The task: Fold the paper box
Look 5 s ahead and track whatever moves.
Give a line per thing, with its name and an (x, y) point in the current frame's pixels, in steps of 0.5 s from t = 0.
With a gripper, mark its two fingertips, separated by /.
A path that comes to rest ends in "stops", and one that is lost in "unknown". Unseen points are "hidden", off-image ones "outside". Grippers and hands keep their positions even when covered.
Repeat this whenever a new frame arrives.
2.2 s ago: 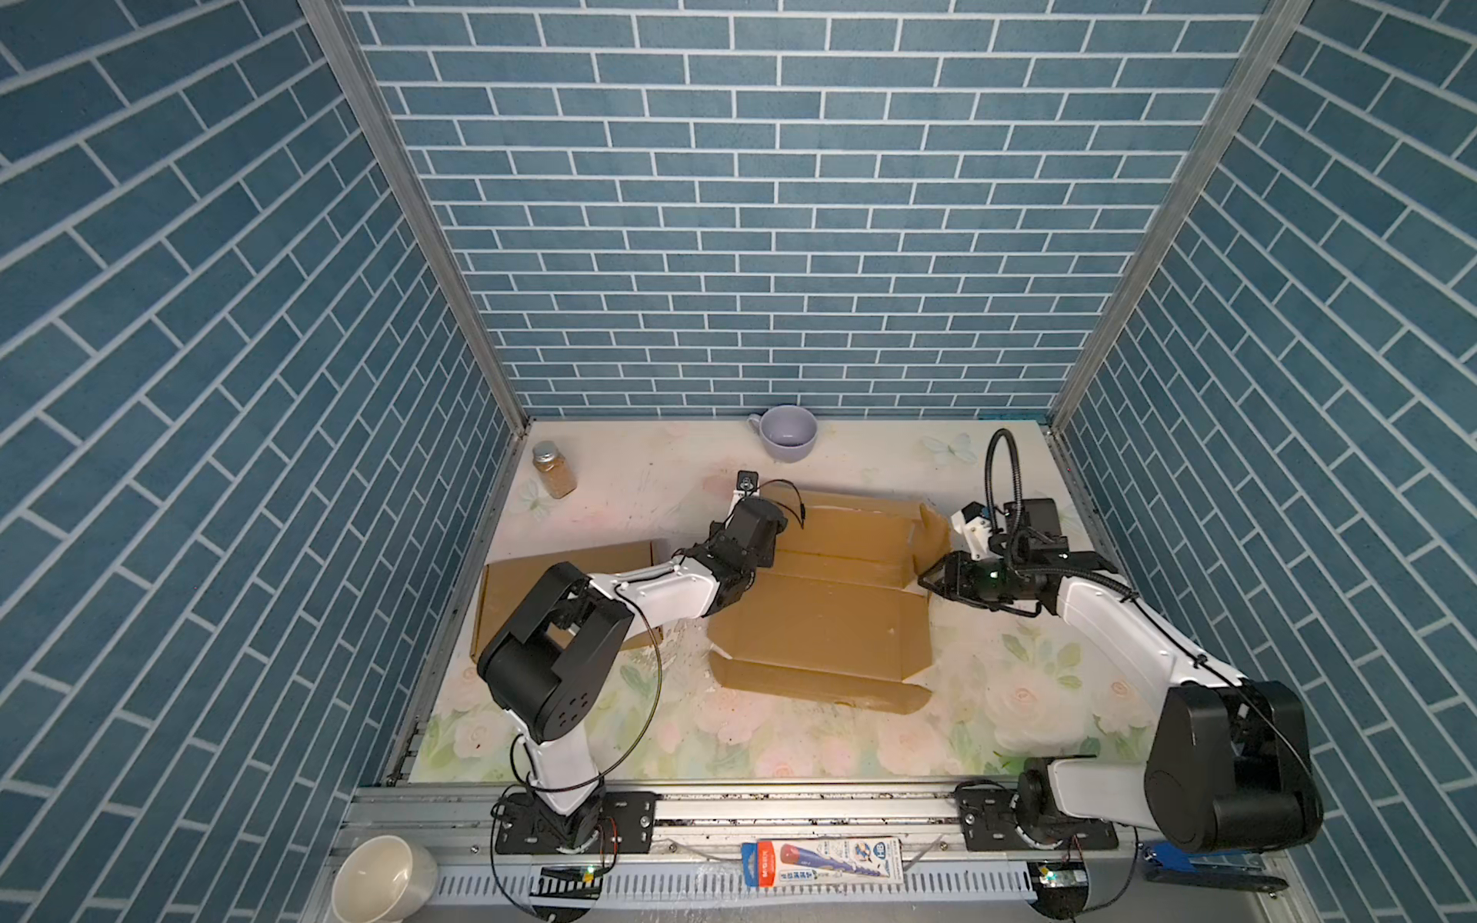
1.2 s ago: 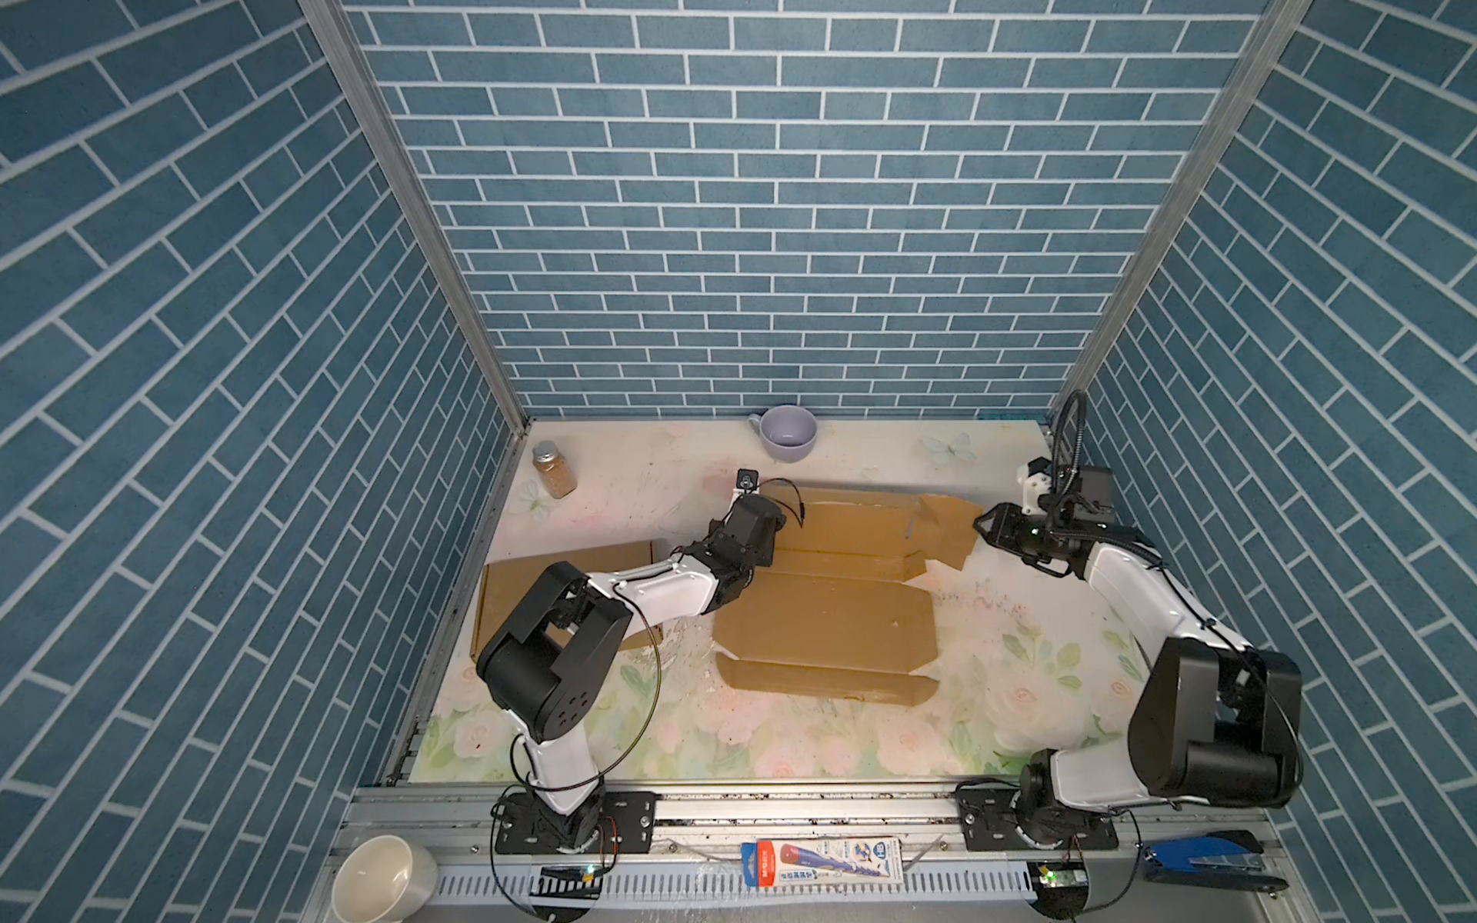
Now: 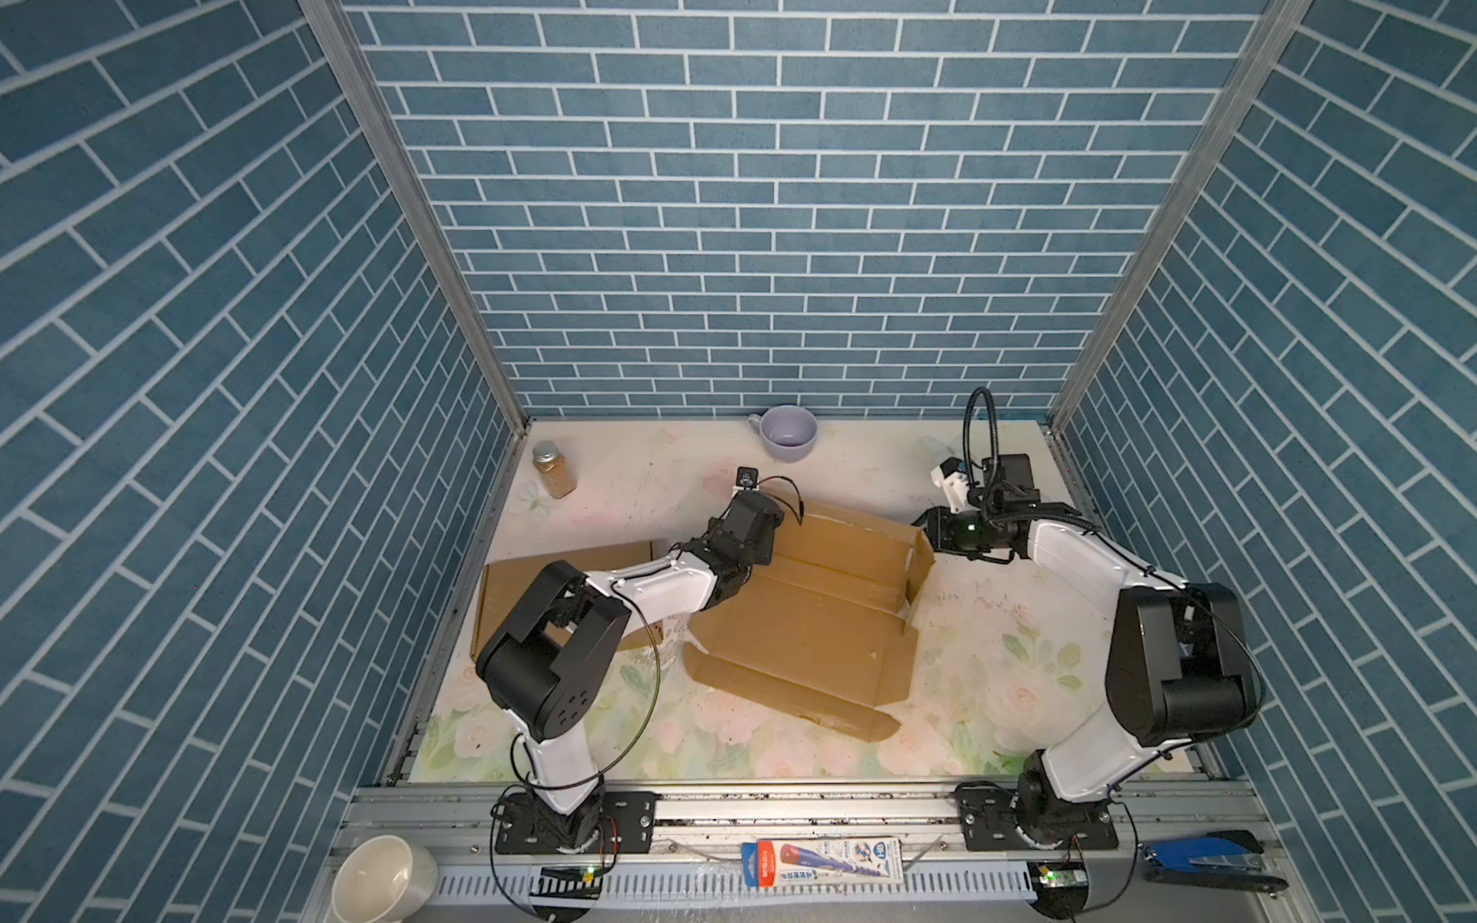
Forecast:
brown cardboard box: (812, 609) (814, 606) (820, 599) (823, 592) (835, 583) (841, 580) (842, 581) (842, 584) (838, 590) (834, 595) (823, 598)
robot's right gripper: (904, 534)/(917, 536) (923, 571)/(940, 573) (911, 580)/(928, 580) (899, 563)/(917, 562) (909, 526)/(922, 525) (909, 521)/(910, 521) (909, 523)/(910, 523) (911, 526)/(912, 526) (909, 528)/(909, 528) (901, 535)/(902, 535) (897, 540)/(898, 540)

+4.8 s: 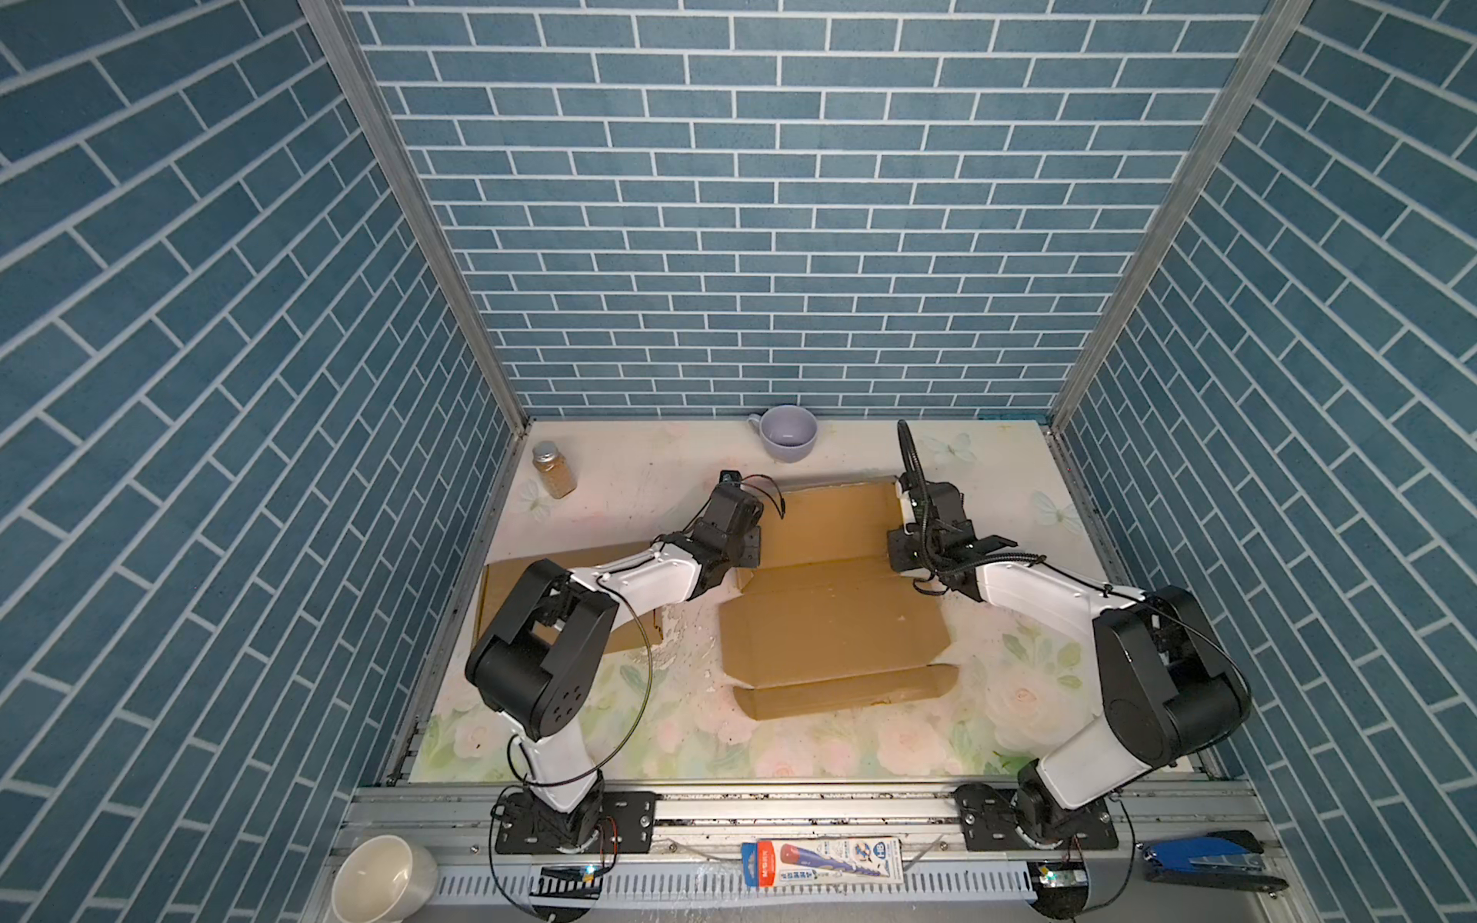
brown cardboard box: (831, 598) (818, 600) (815, 607) (828, 605) (798, 623) (812, 626) (814, 622) (810, 614) stops
robot's left gripper: (736, 535)/(747, 536) (727, 529)/(729, 529) (723, 533)/(733, 533) (719, 534)/(744, 533) (739, 534)/(776, 535) (728, 515)/(765, 522) (745, 546)/(778, 559) (754, 544)/(784, 559) (755, 557)/(781, 569) (752, 562)/(776, 571) (743, 574)/(768, 582)
robot's right gripper: (899, 537)/(900, 537) (892, 552)/(893, 552) (892, 555)/(893, 555) (902, 552)/(903, 552) (885, 576)/(886, 576) (893, 594)/(894, 593) (866, 586)/(890, 578) (878, 533)/(909, 530) (971, 526)/(1011, 528) (987, 643)/(1026, 651) (902, 640)/(930, 659)

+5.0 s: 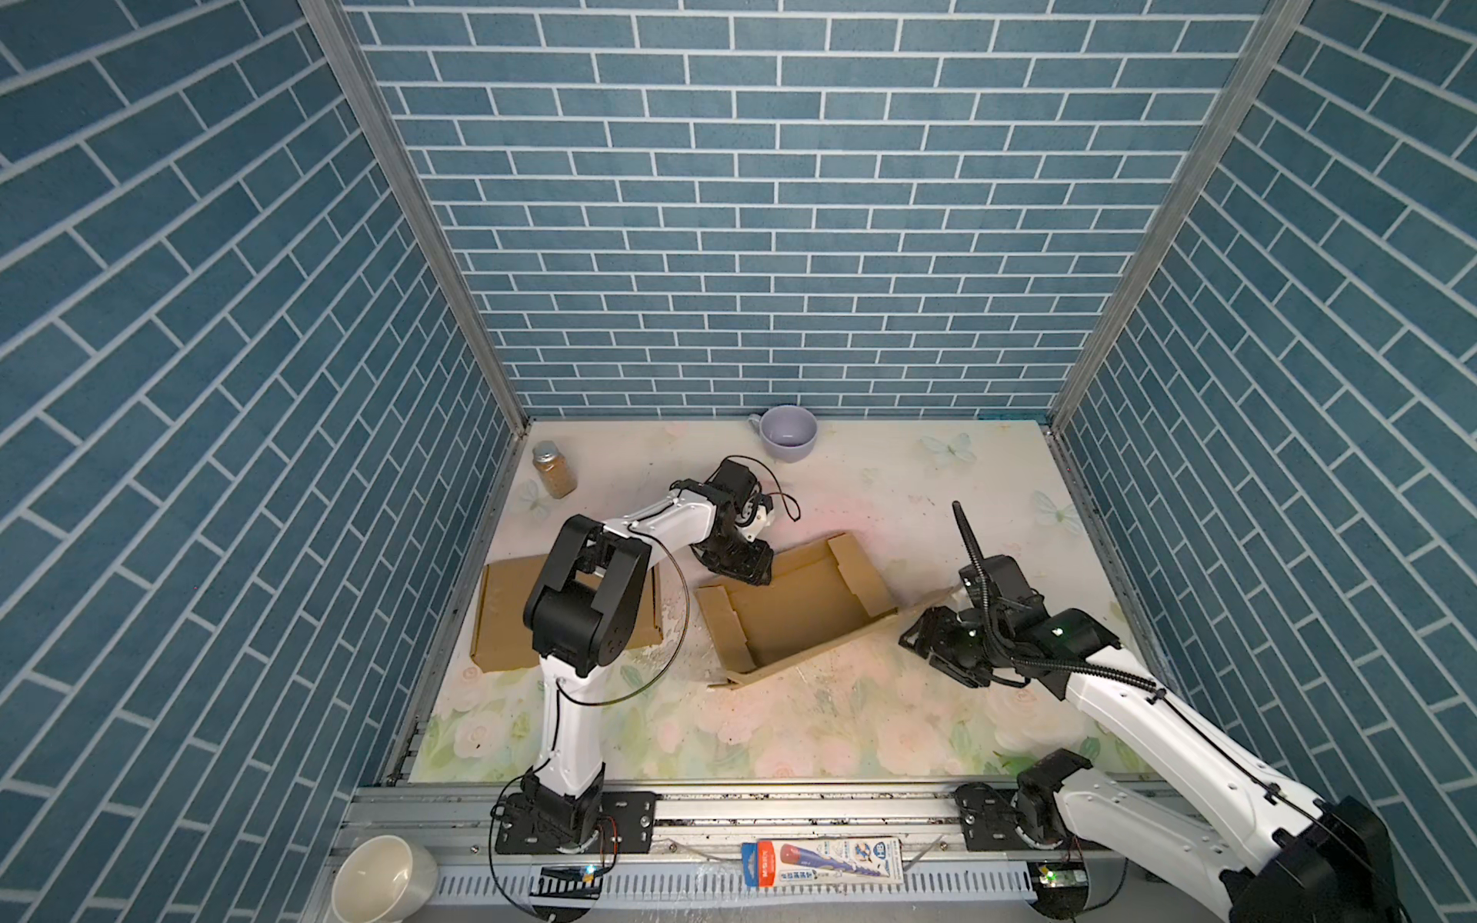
brown cardboard box: (808, 609) (800, 584) (830, 578) (863, 584) (863, 584) (863, 584) (870, 590) (870, 589) (863, 591) (862, 589) (852, 565)
robot's left gripper: (743, 574)/(768, 582) (735, 581)/(760, 580) (762, 600)/(789, 588) (747, 568)/(776, 557) (747, 577)/(774, 567) (740, 568)/(768, 559) (723, 525)/(755, 524) (731, 501)/(763, 507) (751, 525)/(777, 531) (753, 562)/(775, 566) (751, 572)/(757, 573)
robot's right gripper: (902, 640)/(930, 659) (868, 555)/(891, 575) (900, 497)/(921, 517) (941, 557)/(966, 580) (971, 534)/(994, 563) (931, 535)/(954, 549) (941, 531)/(945, 532) (924, 508)/(925, 508) (903, 508)/(903, 507) (897, 506)/(898, 505) (884, 493)/(885, 492)

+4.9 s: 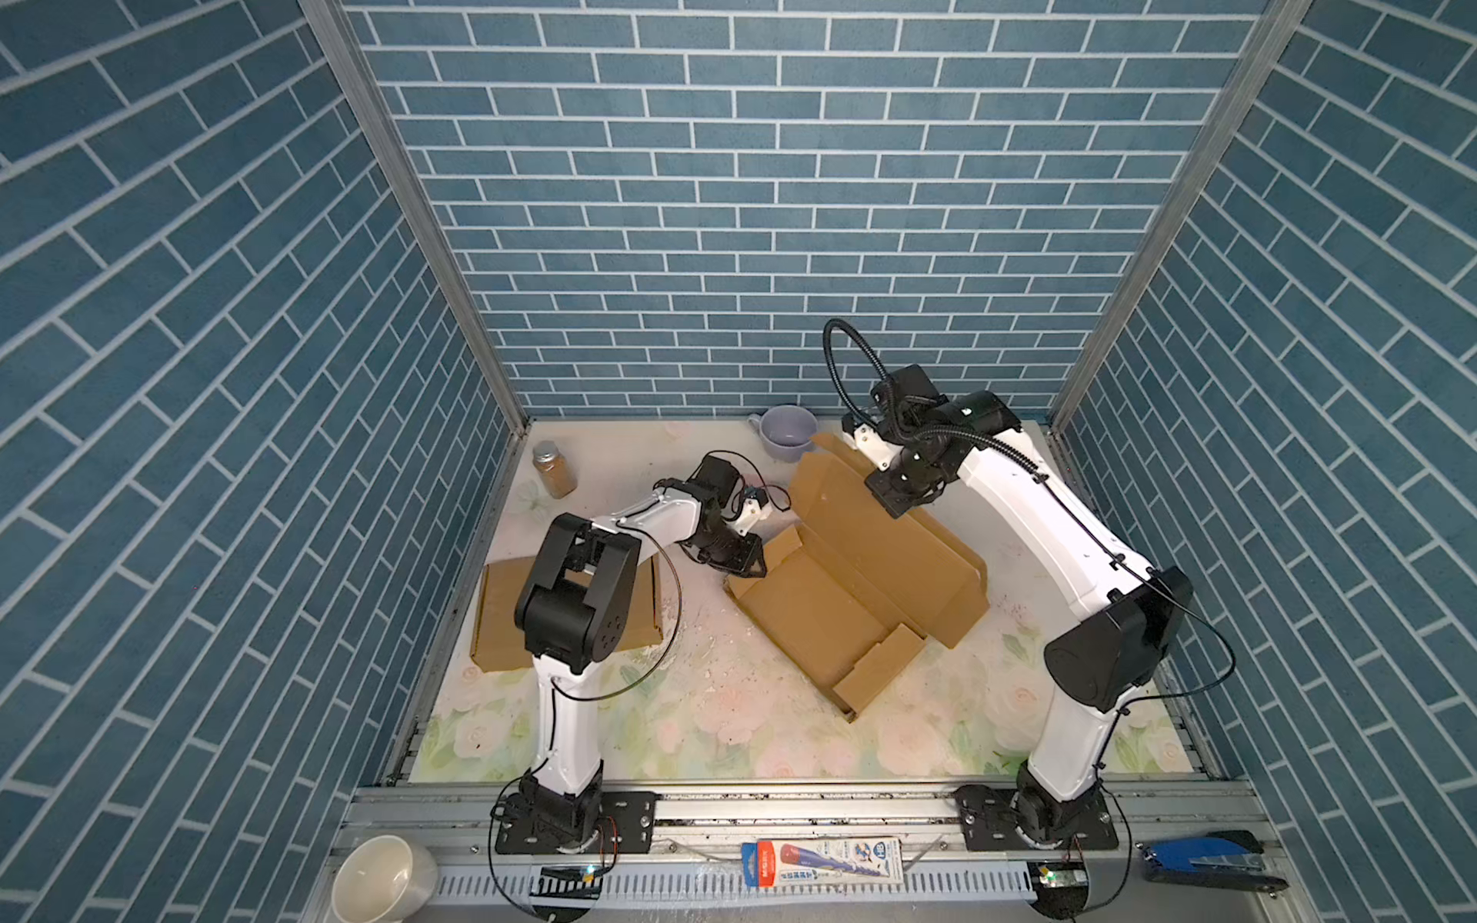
brown cardboard box: (859, 572) (824, 538) (805, 512) (813, 518) stops
robot's left gripper: (753, 571)/(765, 574) (732, 580)/(734, 580) (726, 583)/(728, 583) (727, 585)/(730, 585) (728, 587)/(730, 586) (735, 590)/(737, 590) (727, 585)/(743, 584) (731, 564)/(746, 565) (733, 578)/(734, 578) stops
robot's right gripper: (887, 494)/(888, 494) (883, 472)/(908, 457) (968, 524)/(1000, 530) (893, 560)/(924, 573) (889, 590)/(901, 591) (898, 588)/(899, 588) (898, 588)/(899, 588) (898, 589)/(899, 589) (896, 596)/(898, 596) (887, 595)/(903, 593) (888, 587)/(889, 586)

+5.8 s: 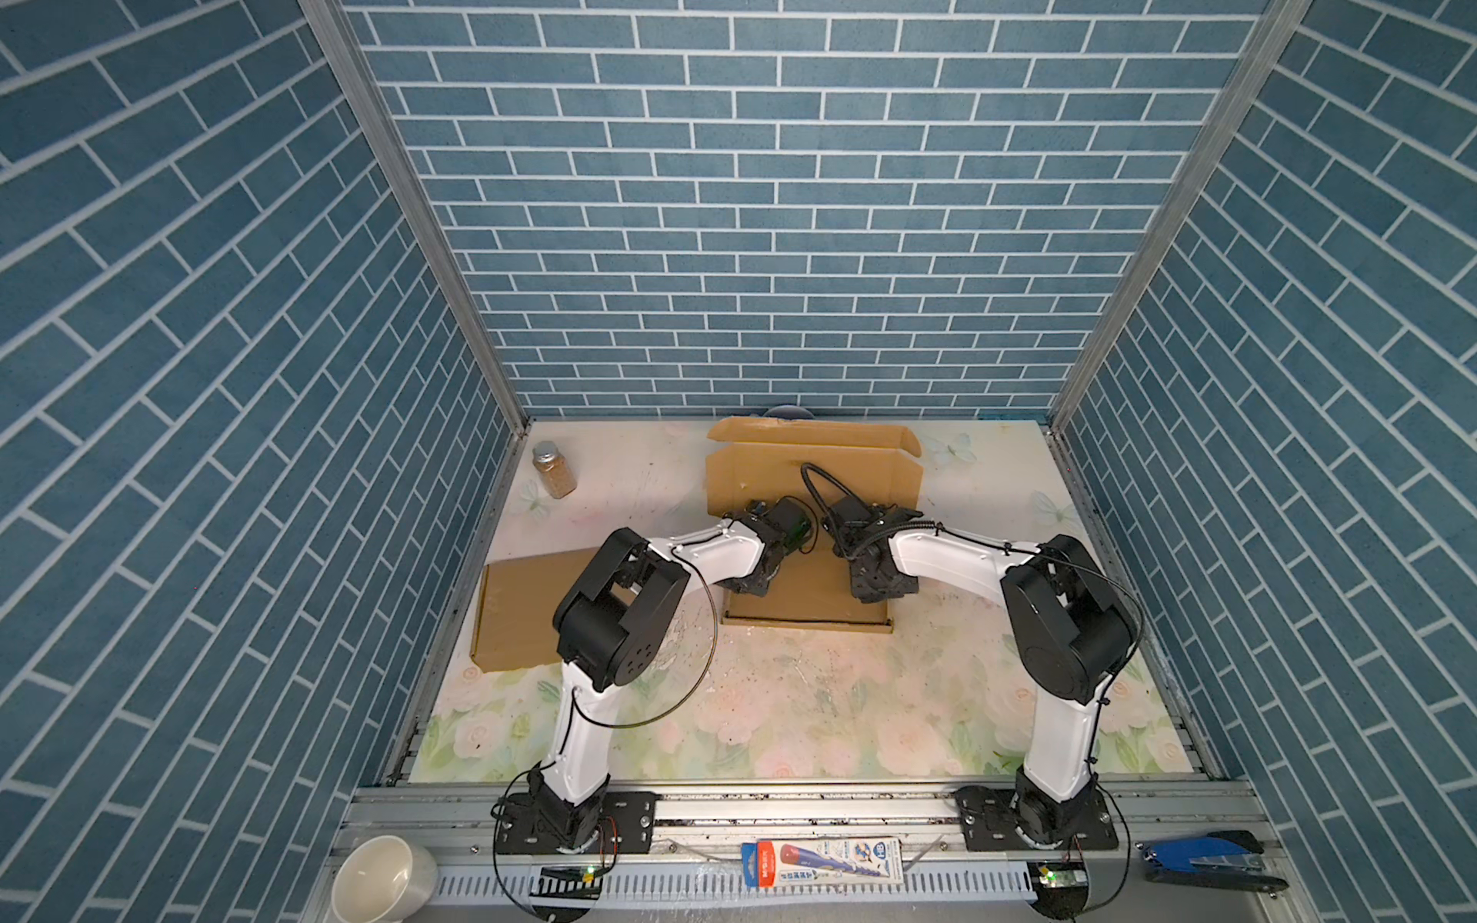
robot's left gripper: (724, 574)/(728, 575) (718, 571)/(733, 577) (723, 554)/(746, 561) (679, 513)/(714, 519) (681, 466)/(711, 476) (700, 472)/(719, 480) (706, 473)/(716, 478) (708, 476)/(717, 481) (722, 481)/(722, 481) (722, 481)/(722, 481) (734, 485)/(735, 485)
robot's right gripper: (884, 585)/(890, 585) (885, 578)/(905, 577) (874, 567)/(903, 567) (911, 517)/(942, 518) (919, 477)/(945, 469) (905, 485)/(925, 474) (903, 487)/(919, 479) (910, 472)/(932, 462) (892, 483)/(896, 481) stops

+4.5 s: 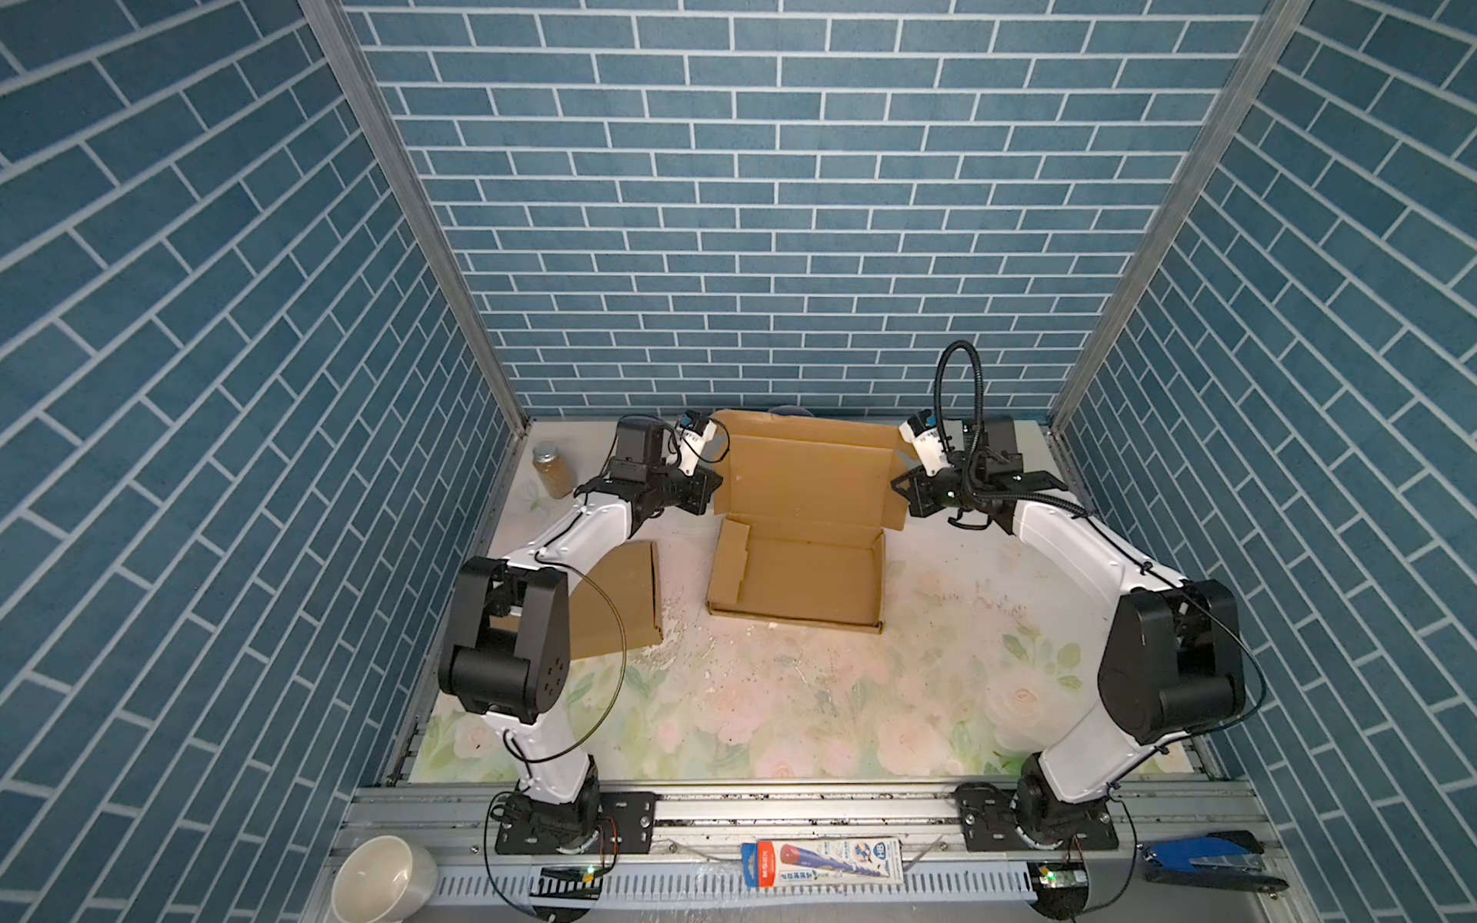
brown cardboard box: (803, 517) (813, 514) (815, 527) (820, 541) (824, 560) (824, 584) (827, 594) (835, 597) (833, 604) stops
robot's left gripper: (722, 480)/(722, 480) (735, 489)/(735, 489) (741, 502)/(741, 502) (747, 527)/(748, 527) (746, 549)/(746, 549) (745, 565)/(745, 565) (746, 570)/(746, 570) (752, 568)/(752, 568) (737, 581)/(749, 588) (707, 566)/(724, 573) (702, 548)/(723, 557)
robot's right gripper: (892, 484)/(893, 484) (895, 479)/(896, 479) (896, 489)/(897, 489) (899, 503)/(900, 503) (900, 514)/(901, 514) (897, 547)/(905, 546) (911, 570)/(937, 560) (882, 494)/(902, 486) (832, 541)/(848, 534) (829, 568)/(842, 562) (818, 602)/(830, 593)

